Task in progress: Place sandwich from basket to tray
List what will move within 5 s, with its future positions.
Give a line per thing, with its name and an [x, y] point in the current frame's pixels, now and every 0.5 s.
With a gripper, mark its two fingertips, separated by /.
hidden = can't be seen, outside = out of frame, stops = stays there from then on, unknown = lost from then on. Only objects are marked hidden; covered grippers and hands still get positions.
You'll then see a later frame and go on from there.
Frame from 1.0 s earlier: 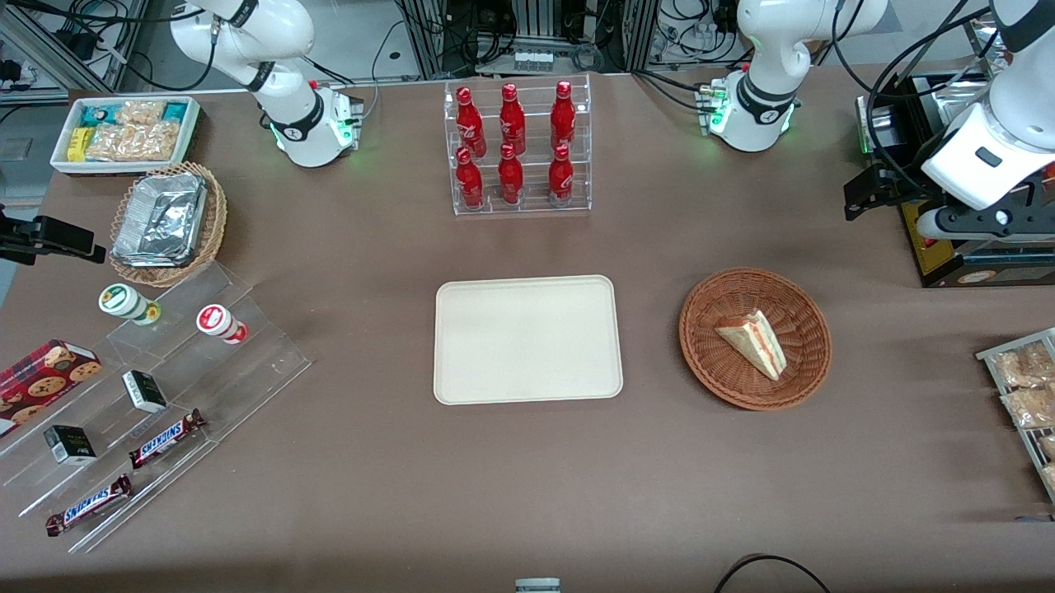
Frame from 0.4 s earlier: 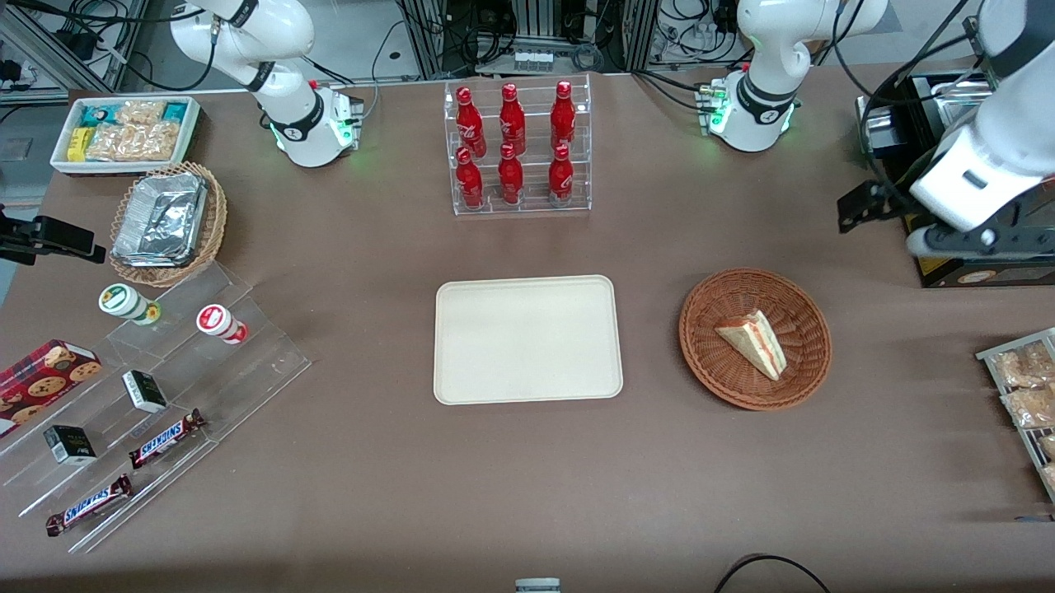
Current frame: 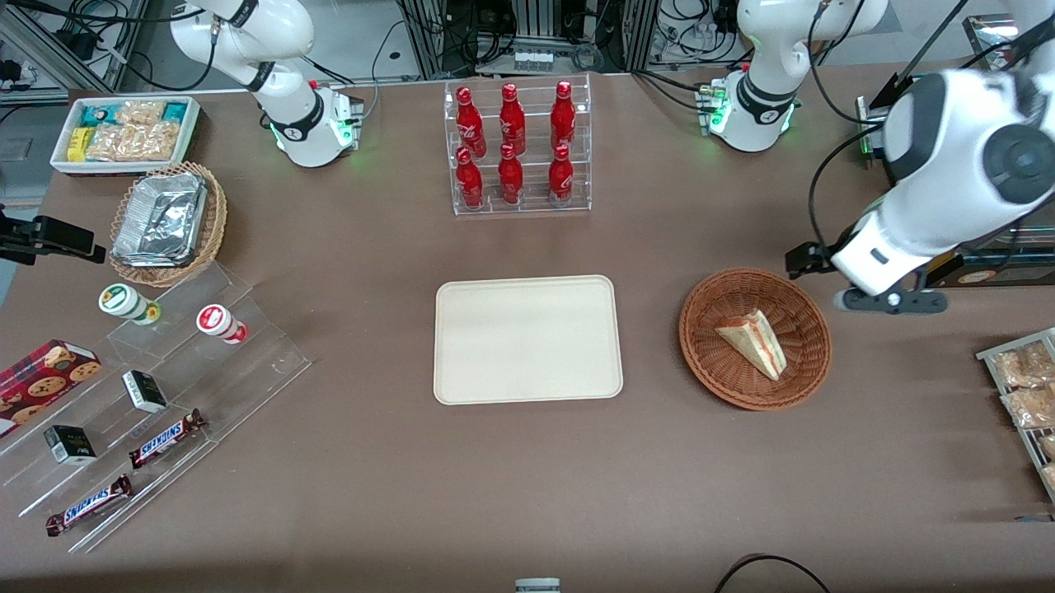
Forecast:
triangular sandwich: [755, 343] [755, 343] [755, 345] [755, 347] [755, 349] [755, 351] [755, 354] [722, 349] [637, 351] [557, 339] [529, 336]
gripper: [794, 274]/[850, 276] [757, 298]/[807, 300] [750, 318]/[792, 302] [753, 332]/[775, 298] [747, 340]/[765, 306] [742, 344]/[758, 313] [748, 340]/[755, 328] [721, 332]/[727, 328] [635, 327]/[643, 324] [547, 316]/[554, 314] [524, 318]/[531, 316]

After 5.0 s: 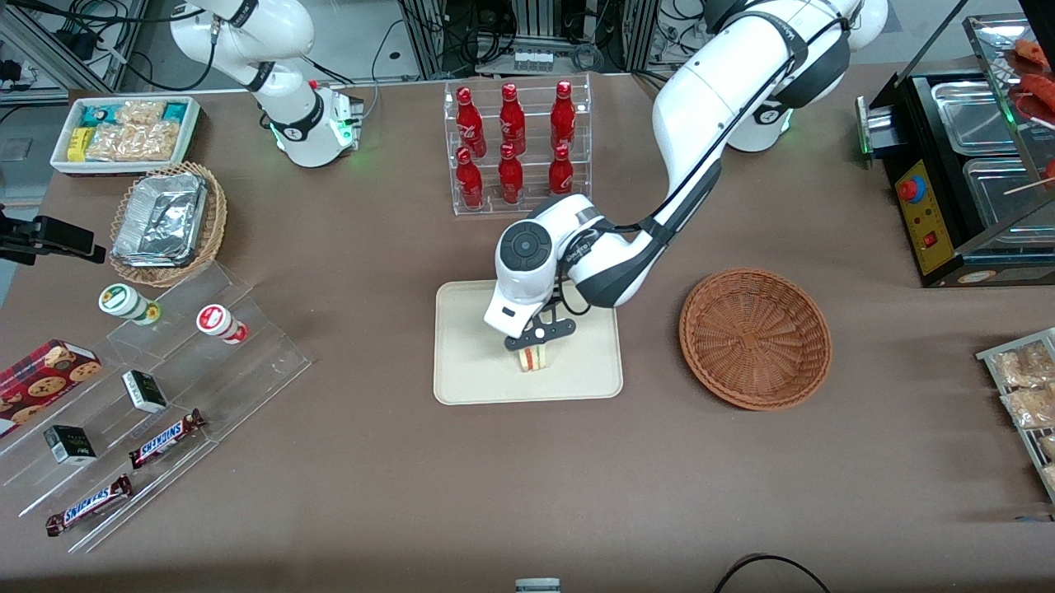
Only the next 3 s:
gripper: [524, 318]/[531, 316] [524, 322]/[535, 318] [503, 330]/[543, 315] [564, 328]/[615, 317] [683, 342]/[739, 340] [760, 310]/[818, 321] [876, 264]/[942, 278]

